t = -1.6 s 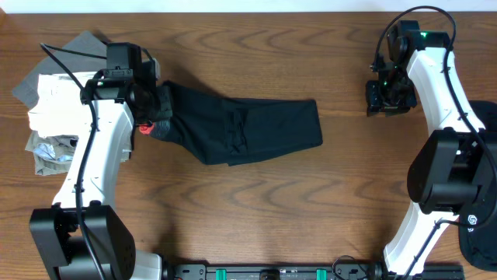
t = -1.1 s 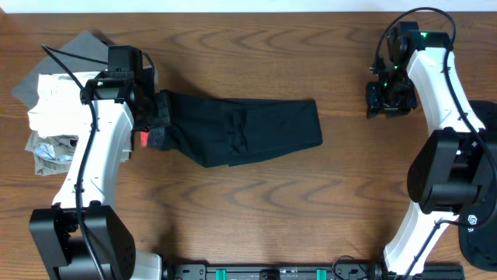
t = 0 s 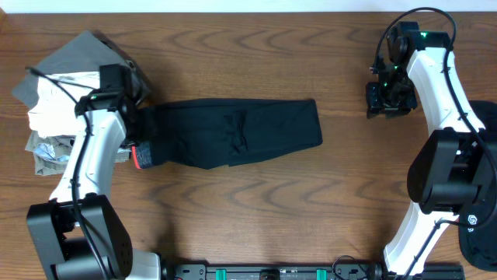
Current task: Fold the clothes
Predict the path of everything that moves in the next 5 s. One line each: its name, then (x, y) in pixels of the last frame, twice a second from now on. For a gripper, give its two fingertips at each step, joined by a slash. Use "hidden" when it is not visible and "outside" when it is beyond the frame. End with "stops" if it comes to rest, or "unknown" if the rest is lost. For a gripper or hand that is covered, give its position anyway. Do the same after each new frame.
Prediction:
black leggings with red waistband: (228, 132) (229, 131) (231, 130) (231, 130) (233, 130) (246, 131) (260, 132) (270, 132) stops
robot's left gripper: (137, 137)/(145, 134) (145, 151)/(152, 148) (155, 152)/(162, 149) (133, 149)/(155, 140) (127, 152)/(150, 141) (127, 152)/(150, 140) (128, 154)/(151, 142) (140, 148)/(169, 132) (169, 143)/(192, 129) (185, 142)/(200, 128) (183, 143)/(192, 134)
robot's right gripper: (369, 116)/(385, 116) (369, 116)/(385, 117) (369, 118)/(385, 118) (368, 118)/(384, 118) (329, 113)/(349, 112) (306, 127)/(321, 126) (321, 136)/(321, 136) (356, 137)/(356, 137) stops

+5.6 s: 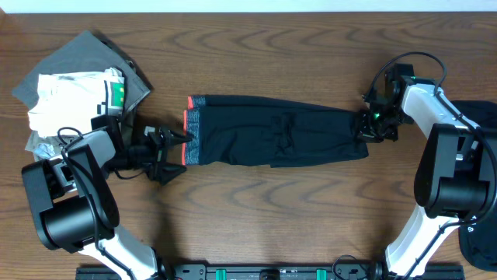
black leggings with red waistband: (272, 132) (272, 131) (271, 130) (270, 129) (272, 128) (272, 128) (256, 126) (239, 127) (235, 129) (246, 131) (254, 132)
robot's left gripper: (185, 168)/(191, 140) (189, 161)/(190, 133) (184, 146)/(185, 122) (196, 141)/(201, 119) (194, 135)/(201, 116) (192, 127)/(192, 126) (174, 111)/(175, 110) (161, 113)/(161, 112) (159, 93)/(160, 93) (202, 100)/(203, 100) (235, 103)/(236, 103)
robot's right gripper: (358, 140)/(358, 140) (358, 142)/(358, 142) (358, 142)/(358, 142) (358, 142)/(358, 142) (359, 143)/(359, 143) (358, 143)/(359, 143) (364, 132)/(373, 133) (379, 126)/(388, 129) (379, 129)/(388, 131) stops

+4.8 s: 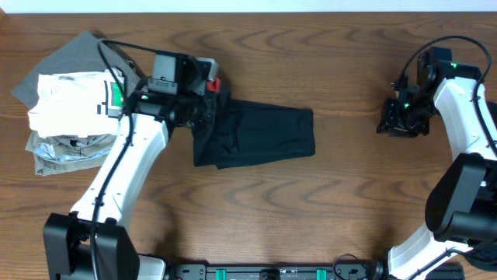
black leggings with red waistband: (249, 131) (259, 132) (263, 132) (266, 133) (269, 135) (269, 136) (268, 136) (267, 136) (273, 134) (278, 133) (281, 131)
robot's left gripper: (220, 104)/(221, 104) (254, 100)/(254, 101) (278, 110)/(279, 111) (295, 122)/(296, 123) (300, 121)/(316, 132) (263, 110)/(282, 118) (213, 105)/(233, 106) (213, 107)/(232, 108) (214, 111)/(233, 112) (214, 111)/(233, 112) (218, 111)/(236, 112)
robot's right gripper: (379, 130)/(388, 133) (378, 131)/(388, 134) (378, 133)/(388, 136) (378, 133)/(388, 136) (378, 133)/(388, 136) (364, 130)/(375, 133) (306, 124)/(317, 123) (299, 132)/(302, 131) (298, 101)/(298, 101) (331, 120)/(334, 120) (332, 127)/(335, 126)

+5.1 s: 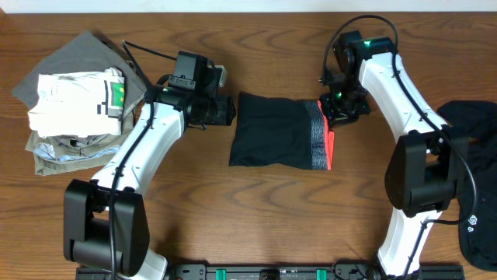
black leggings with red waistband: (281, 131) (281, 132) (281, 133) (289, 128) (291, 127) (291, 127) (289, 125) (288, 118) stops
robot's left gripper: (220, 111)/(236, 112) (236, 118)/(249, 121) (239, 140)/(251, 142) (242, 153)/(249, 153) (234, 117)/(248, 119) (237, 98)/(251, 100) (238, 135)/(250, 135) (242, 155)/(251, 156) (236, 110)/(254, 113) (244, 104)/(262, 107) (253, 135)/(268, 137)
robot's right gripper: (329, 126)/(331, 126) (310, 125)/(310, 125) (315, 137)/(315, 137) (318, 116)/(322, 115) (333, 100)/(340, 100) (320, 139)/(327, 138) (314, 145)/(321, 145) (313, 118)/(327, 115) (320, 90)/(341, 85) (323, 114)/(340, 111) (313, 143)/(327, 141)

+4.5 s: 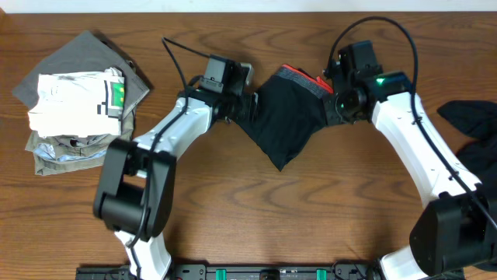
black leggings with red waistband: (287, 114) (287, 116) (288, 118) (287, 119) (286, 120) (283, 133) (281, 152) stops
robot's left gripper: (245, 107)/(262, 110) (254, 136)/(269, 138) (257, 156)/(270, 157) (241, 120)/(255, 122) (210, 93)/(224, 93) (209, 97)/(225, 96) (205, 97)/(229, 96) (219, 96)/(245, 98) (239, 110)/(263, 113) (251, 113)/(273, 117) (263, 114)/(284, 120)
robot's right gripper: (322, 116)/(340, 112) (312, 143)/(326, 141) (313, 130)/(329, 127) (323, 106)/(336, 104) (294, 91)/(305, 89) (277, 123)/(288, 120) (275, 145)/(286, 138) (291, 123)/(310, 109) (311, 124)/(330, 117) (320, 135)/(336, 133) (317, 137)/(332, 134)

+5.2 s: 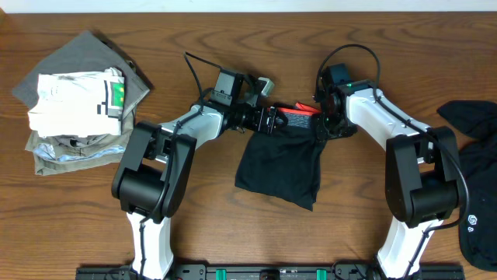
black leggings with red waistband: (283, 156) (283, 156) (282, 154) (249, 131) (184, 92) (134, 74) (107, 75) (93, 82) (89, 89) (84, 91) (79, 92)
robot's left gripper: (269, 115)/(288, 122) (274, 116)/(290, 123) (283, 123)/(288, 125) (243, 96)/(249, 97) (166, 66)/(173, 67) (110, 35)/(118, 34) (60, 48)/(68, 46) (43, 66)/(50, 63) (33, 80)/(43, 76) (24, 94)/(39, 87) (4, 112)/(25, 98)
robot's right gripper: (317, 137)/(332, 135) (317, 137)/(332, 135) (318, 138)/(333, 136) (332, 126)/(350, 125) (342, 127)/(362, 126) (342, 130)/(362, 128) stops

